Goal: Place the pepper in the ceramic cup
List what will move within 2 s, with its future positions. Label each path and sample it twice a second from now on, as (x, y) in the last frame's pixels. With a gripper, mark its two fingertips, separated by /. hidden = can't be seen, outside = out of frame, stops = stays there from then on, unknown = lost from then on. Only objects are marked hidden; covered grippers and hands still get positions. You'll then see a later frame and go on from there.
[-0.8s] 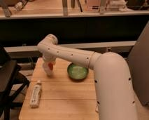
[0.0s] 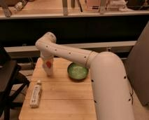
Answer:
robot's right gripper: (50, 64)/(49, 64) (52, 62)/(43, 64) (54, 61)/(39, 65) (56, 62)/(41, 65) (57, 61)/(42, 65)

